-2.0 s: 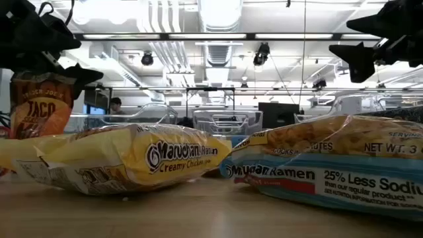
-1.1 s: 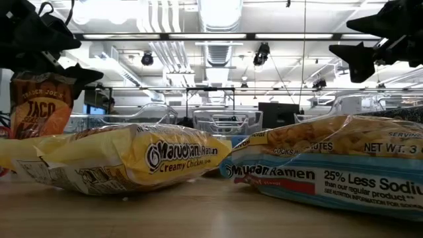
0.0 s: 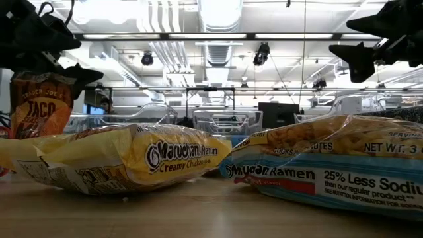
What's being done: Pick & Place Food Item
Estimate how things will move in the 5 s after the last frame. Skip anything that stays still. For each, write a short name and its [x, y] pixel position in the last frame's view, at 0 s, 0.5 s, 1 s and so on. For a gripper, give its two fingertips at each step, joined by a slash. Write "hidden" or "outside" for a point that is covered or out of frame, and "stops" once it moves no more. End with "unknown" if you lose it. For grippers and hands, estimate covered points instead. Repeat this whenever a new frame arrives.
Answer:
robot's left gripper: [102, 77]/[79, 47] [108, 69]/[87, 41] [113, 40]/[100, 3] [112, 14]/outside [117, 15]/outside [115, 34]/outside [114, 17]/outside [68, 31]/outside [53, 55]/[18, 30] [45, 93]/[12, 75] [35, 99]/[20, 92]
robot's right gripper: [346, 27]/[329, 49] [349, 7]/[331, 33] outside/[334, 11] outside outside outside outside outside outside outside outside

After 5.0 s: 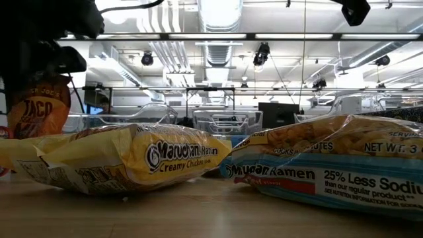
taco seasoning packet: [38, 112] [66, 87] [94, 61] [101, 77] [90, 106] [87, 116] [88, 121] [88, 125] stops
robot's left gripper: [35, 99]/[20, 92] [46, 86]/[46, 86] [92, 41]/[92, 41] [100, 67]/[100, 67] [85, 96]/[85, 96] [90, 111]/[90, 111] [87, 116]/[87, 116] [87, 118]/[87, 118] [87, 118]/[87, 118] [85, 118]/[88, 118] [82, 118]/[86, 117]
robot's right gripper: outside outside/[321, 1] outside/[322, 4] outside/[322, 4] outside/[321, 5] outside/[309, 13] stops

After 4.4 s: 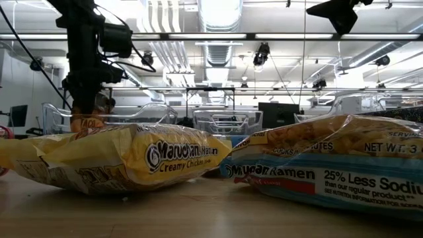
robot's left gripper: [86, 118]/[87, 118] [83, 118]/[87, 117] [79, 117]/[84, 116] [89, 103]/[96, 100] [78, 95]/[83, 92] [84, 89]/[91, 85] [86, 81]/[93, 74] [105, 62]/[111, 48] [146, 9]/outside [151, 8]/outside [145, 32]/[145, 9]
robot's right gripper: outside/[307, 11] outside/[307, 11] outside/[306, 11] outside/[306, 11] outside/[306, 11] outside/[306, 11] outside/[306, 11] outside/[306, 12] outside/[302, 13] [296, 24]/[290, 36] [304, 84]/[288, 84]

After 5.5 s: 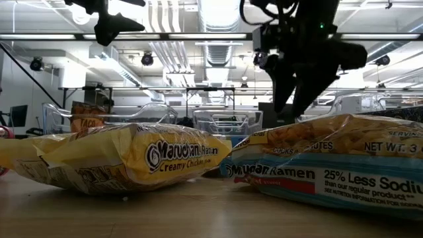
pink and white ramen packet: hidden hidden hidden hidden hidden hidden hidden [273, 138] [257, 114] [227, 81] [220, 76]
robot's right gripper: [293, 118]/[276, 113] [296, 88]/[283, 93] [299, 136]/[285, 127] [301, 146]/[293, 142] [289, 143]/[283, 139] [291, 151]/[285, 146] [279, 139]/[279, 139] [269, 113]/[269, 113] [252, 87]/[252, 87] [226, 50]/[226, 50] [219, 45]/[219, 45]

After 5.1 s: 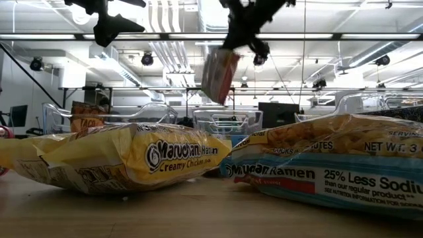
pink and white ramen packet: [219, 76] [212, 114] [211, 123] [210, 130] [210, 130] [209, 131] [209, 134] hidden hidden hidden hidden
robot's left gripper: [145, 30]/[146, 7] [145, 30]/[146, 6] [144, 30]/[146, 6] [144, 30]/[146, 6] [144, 30]/[146, 6] [144, 30]/[146, 6] [144, 30]/[146, 6] [144, 31]/[145, 7] [143, 32]/[145, 7] [141, 32]/[142, 6] [142, 39]/[142, 10]
robot's right gripper: [221, 53]/[221, 53] [212, 92]/[212, 92] [202, 114]/[202, 114] [205, 117]/[205, 117] [205, 118]/[205, 118] [205, 118]/[205, 118] [200, 116]/[204, 118] [199, 104]/[208, 109] [210, 62]/[214, 69] [226, 10]/[228, 24] [279, 8]/[284, 26]

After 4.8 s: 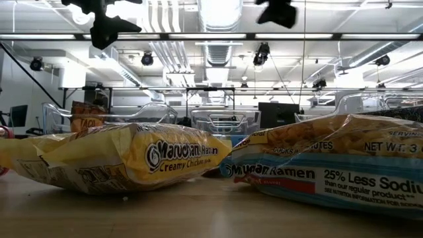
robot's left gripper: [141, 31]/[141, 4] [142, 50]/[143, 22] [142, 49]/[141, 21] [140, 49]/[136, 22] [137, 48]/[133, 19] [133, 52]/[128, 25] [131, 51]/[125, 23] stops
robot's right gripper: [259, 4]/[260, 21] [307, 20]/[318, 36] [326, 35]/[341, 50] [353, 52]/[372, 62] [358, 73]/[379, 79] [386, 100]/[408, 101] [383, 116]/[406, 117] [387, 105]/[412, 108] [385, 105]/[410, 107] [386, 98]/[411, 103] [373, 90]/[414, 102]

